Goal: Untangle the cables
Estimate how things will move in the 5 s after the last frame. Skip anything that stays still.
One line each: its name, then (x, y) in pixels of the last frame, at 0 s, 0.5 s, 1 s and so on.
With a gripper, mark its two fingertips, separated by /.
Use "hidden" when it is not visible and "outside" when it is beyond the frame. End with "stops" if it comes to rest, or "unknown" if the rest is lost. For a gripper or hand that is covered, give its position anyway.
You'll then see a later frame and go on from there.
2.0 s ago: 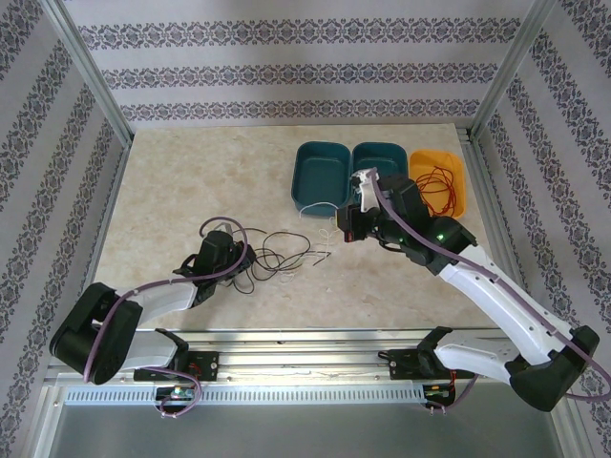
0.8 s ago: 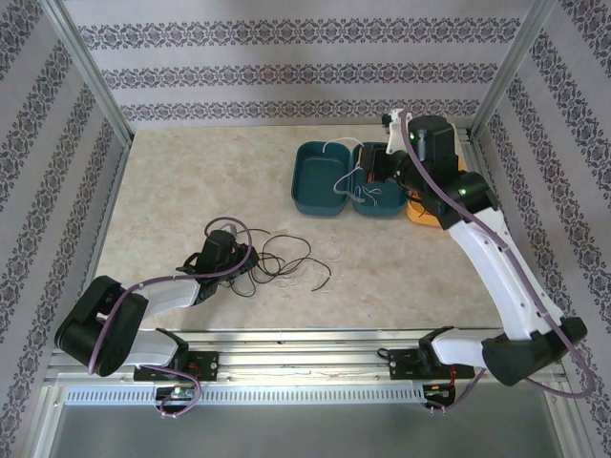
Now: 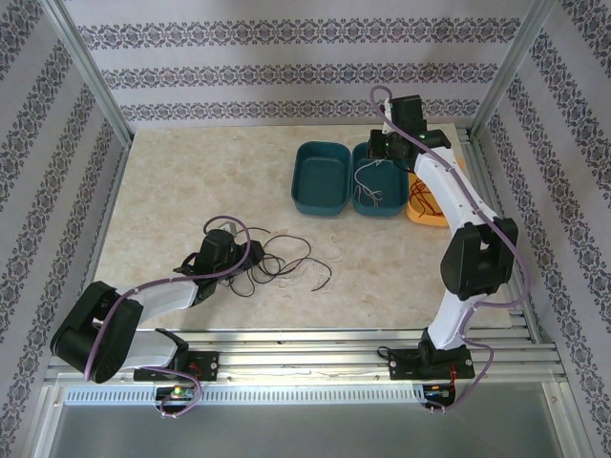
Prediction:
robot's left gripper: (248, 254)/(260, 248) (247, 255)/(260, 249) (243, 257)/(258, 250) (243, 257)/(258, 250) (242, 257)/(258, 251) (242, 259)/(258, 252) (242, 258)/(259, 251) (234, 258)/(260, 248) (226, 255)/(254, 244) stops
robot's right gripper: (376, 144)/(376, 144) (377, 166)/(380, 166) (374, 183)/(383, 185) (362, 174)/(372, 177) (360, 175)/(363, 176) (366, 161)/(366, 161) (380, 170)/(383, 171) (380, 185)/(392, 188) (358, 250)/(374, 253) (343, 257)/(359, 261) (329, 252)/(344, 254)

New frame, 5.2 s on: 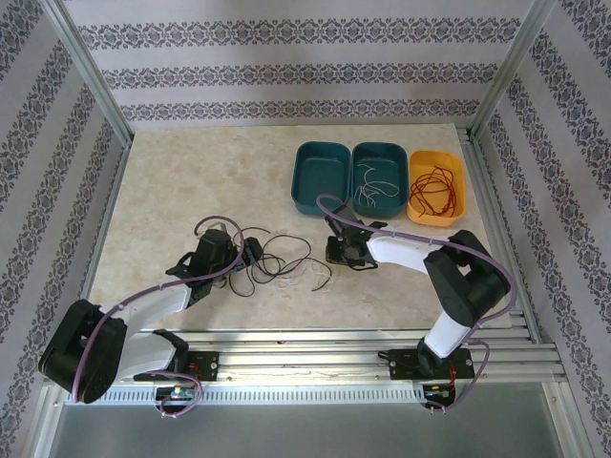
white cable: (312, 267) (310, 258) (311, 231) (312, 199) (310, 192) (309, 192) (317, 176) (336, 155) (358, 134) (374, 129) (372, 167)
black cable: (254, 272) (254, 272) (254, 272) (257, 271) (258, 270) (260, 271) (261, 271) (265, 270) (269, 268) stops
black cable: (268, 260) (269, 260) (269, 256) (275, 254) (278, 255) (279, 256) (279, 259) (283, 258) (287, 255) (290, 256) (292, 259)
black cable: (289, 257) (289, 256) (286, 246) (288, 242) (291, 243) (291, 245) (292, 247) (293, 245) (294, 241) stops
robot's left gripper: (229, 259)/(255, 246) (230, 259)/(257, 247) (232, 260)/(258, 248) (235, 259)/(261, 249) (264, 222)/(282, 239) (297, 220)/(310, 239) (301, 238)/(301, 238) (289, 253)/(289, 253) (287, 258)/(287, 258) (280, 260)/(280, 260) (279, 258)/(279, 258)
robot's right gripper: (332, 255)/(340, 256) (333, 243)/(333, 243) (331, 199)/(331, 199) (330, 161)/(330, 161) (319, 161)/(319, 161) (315, 160)/(315, 160) (326, 148)/(326, 148) (366, 104)/(366, 104) (406, 35)/(406, 35) (424, 24)/(424, 24) (405, 115)/(405, 115)

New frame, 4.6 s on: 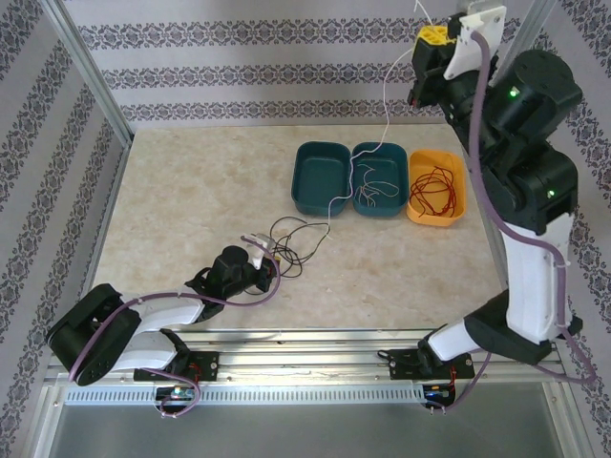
white cable: (375, 129) (370, 181) (406, 169) (410, 149) (387, 136) (391, 154) (386, 170) (380, 181) stops
black cable: (290, 257) (292, 260) (292, 260) (291, 260) (291, 260) (291, 267) (291, 277) stops
robot's left gripper: (279, 259)/(279, 259) (280, 255)/(280, 255) (277, 252)/(277, 252) (274, 252)/(280, 254) (262, 247)/(290, 259) (250, 240)/(280, 251) (245, 240)/(275, 250) (249, 242)/(278, 249) (249, 256)/(273, 260) (251, 261)/(271, 263) (258, 262)/(270, 263)
robot's right gripper: (424, 32)/(424, 32) (397, 129)/(397, 129) (461, 109)/(461, 109) (429, 83)/(429, 83) (419, 51)/(419, 51) (407, 90)/(407, 90) (410, 115)/(410, 115) (384, 153)/(384, 153) (373, 175)/(381, 175) (379, 158)/(392, 159) (330, 228)/(345, 227)

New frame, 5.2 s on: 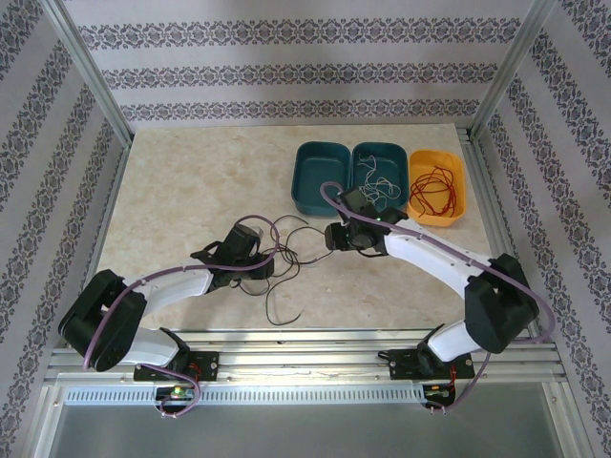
black cable: (266, 268) (266, 268) (266, 268) (262, 263) (252, 256) (246, 249) (260, 212) (293, 169) (312, 171) (319, 178) (321, 188)
black cable: (297, 241) (297, 241) (297, 242) (300, 242) (314, 245) stops
robot's left gripper: (257, 264)/(269, 265) (260, 265)/(268, 265) (263, 266)/(267, 266) (260, 262)/(260, 262) (246, 249)/(247, 249) (243, 244)/(243, 244) (246, 197)/(246, 197) (292, 159)/(292, 159) (310, 162)/(311, 162) (320, 166)/(321, 166) (300, 168)/(317, 167)
robot's right gripper: (331, 239)/(347, 238) (318, 252)/(335, 251) (318, 260)/(335, 259) (331, 251)/(342, 251) (359, 244)/(370, 245) (342, 248)/(357, 248) (342, 244)/(361, 245) (360, 234)/(392, 241) (378, 226)/(410, 237) (377, 229)/(409, 240) (371, 236)/(397, 243)

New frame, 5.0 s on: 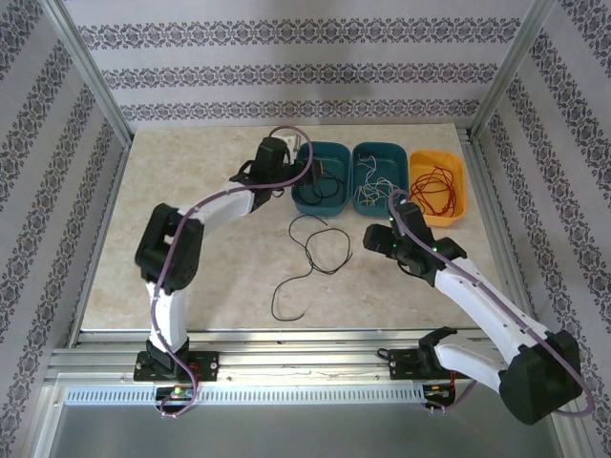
black cable: (301, 279) (301, 279) (301, 279) (301, 279) (301, 279) (300, 278) (297, 275) (291, 261) (284, 240) (282, 229) (284, 227)
black cable: (318, 245) (318, 245) (318, 245) (318, 245) (318, 245) (318, 245) (318, 245) (314, 242) (307, 237) (301, 237) (302, 240)
robot's left gripper: (301, 168)/(318, 167) (255, 214)/(284, 214) (252, 262)/(274, 268) (261, 284)/(276, 289) (269, 286)/(280, 292) (276, 287)/(286, 293) (276, 287)/(276, 287) (261, 266)/(261, 266) (259, 227)/(259, 227) (263, 210)/(263, 210) (267, 201)/(267, 201)
robot's right gripper: (371, 236)/(397, 244) (348, 248)/(367, 251) (343, 250)/(370, 254) (340, 248)/(372, 253) (340, 247)/(373, 253) (343, 246)/(376, 252) stops

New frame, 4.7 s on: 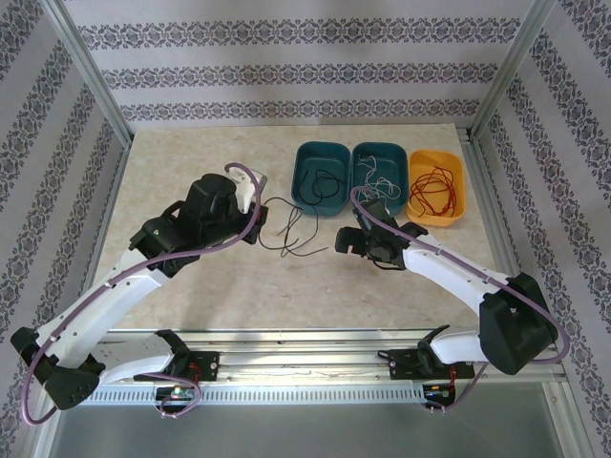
black cable: (283, 227) (285, 226) (287, 226) (289, 225) (288, 223) (288, 225) (287, 222) (272, 205) (249, 184) (262, 176) (284, 171)
black cable: (298, 239) (305, 241) (312, 244) (320, 246) (316, 242) (319, 243) (322, 239) (335, 240) (354, 248) (359, 250) (359, 250)
robot's left gripper: (264, 208)/(264, 208) (271, 194)/(271, 194) (274, 199)/(274, 199) (279, 204)/(279, 204) (276, 202)/(276, 202) (280, 203)/(280, 203) (275, 203)/(275, 203) (226, 181)/(226, 181) (214, 171)/(214, 171) (260, 154)/(260, 154) (280, 142)/(280, 142)
robot's right gripper: (344, 242)/(376, 249) (344, 241)/(376, 248) (341, 229)/(366, 232) (326, 227)/(345, 224) (312, 230)/(329, 227) (302, 231)/(317, 230) (310, 228)/(312, 228) (352, 237)/(352, 237) (379, 250)/(380, 251) stops

